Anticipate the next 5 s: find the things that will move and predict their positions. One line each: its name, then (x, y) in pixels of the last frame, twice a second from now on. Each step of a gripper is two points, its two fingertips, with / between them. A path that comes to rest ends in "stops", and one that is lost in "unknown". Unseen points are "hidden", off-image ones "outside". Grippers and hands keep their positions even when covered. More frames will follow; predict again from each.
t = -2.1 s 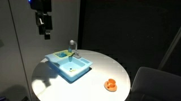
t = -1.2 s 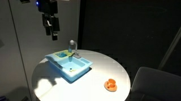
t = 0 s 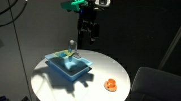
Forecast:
gripper: (91, 45)/(82, 39) (101, 54)/(92, 47) (106, 61)/(97, 54) (110, 68)/(100, 60) (109, 69)/(100, 62) (107, 66)/(98, 59) (110, 72)/(101, 65) (112, 78)/(104, 70) (117, 79)/(108, 72) (115, 77)/(106, 71) (112, 79)/(104, 72)

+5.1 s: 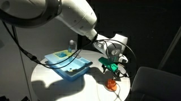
orange cup: (111, 83) (111, 83) (110, 82) (111, 80) (112, 76) (110, 77) (106, 83) (98, 89) (97, 90) (97, 92) (97, 93)
gripper: (112, 80)/(104, 73) (110, 81)/(105, 76) (108, 79)/(107, 78) (109, 77)/(108, 76) (110, 72)/(109, 72) (108, 74)/(108, 74) (103, 80)/(103, 80) (95, 86)/(95, 86) (94, 88)/(93, 88) (94, 88)/(94, 88) (95, 89)/(93, 88)

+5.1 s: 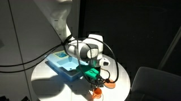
gripper: (95, 90)/(92, 88) (99, 90)/(90, 85) (102, 82)/(92, 76) (99, 74)/(88, 71) (91, 71)/(79, 70) (77, 70)/(66, 70) (62, 65)/(50, 64) (58, 58)/(46, 57) (58, 59)/(46, 58) (53, 61)/(42, 59) (53, 58)/(43, 57)

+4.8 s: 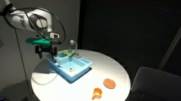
gripper: (53, 60)/(42, 59) (55, 55)/(44, 54) (57, 51)/(47, 50) (56, 52)/(46, 51) (55, 50)/(45, 49) (58, 48)/(48, 47) (60, 47)/(51, 45) (62, 47)/(53, 46) (63, 48)/(53, 46) (64, 50)/(55, 47) (65, 52)/(56, 50)

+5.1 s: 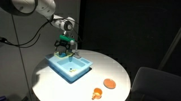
blue cup: (63, 55) (63, 55) (63, 55) (63, 55) (63, 55) (63, 54) (62, 51) (61, 47) (59, 43) (56, 41) (53, 41)
gripper: (65, 53)/(56, 50) (65, 53)/(57, 51) (65, 54)/(57, 52) (63, 53)/(59, 52) (62, 52)/(62, 52) (62, 51)/(62, 51) (61, 48)/(61, 48) (60, 44)/(59, 44) (58, 40)/(58, 40) (55, 38)/(55, 38) (52, 38)/(51, 38)

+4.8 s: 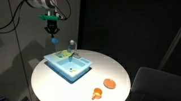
blue cup: (55, 41) (50, 42) (48, 44) (49, 46) (51, 48) (56, 51) (65, 54) (71, 58) (71, 62) (71, 66) (71, 68)
gripper: (53, 38)/(53, 38) (49, 38)/(48, 38) (46, 40)/(45, 40) (44, 42)/(43, 42) (47, 44)/(46, 44) (55, 46)/(54, 46) (64, 49)/(64, 49) (71, 54)/(70, 54) (72, 61)/(72, 61) (71, 63)/(70, 63) (70, 63)/(70, 63)

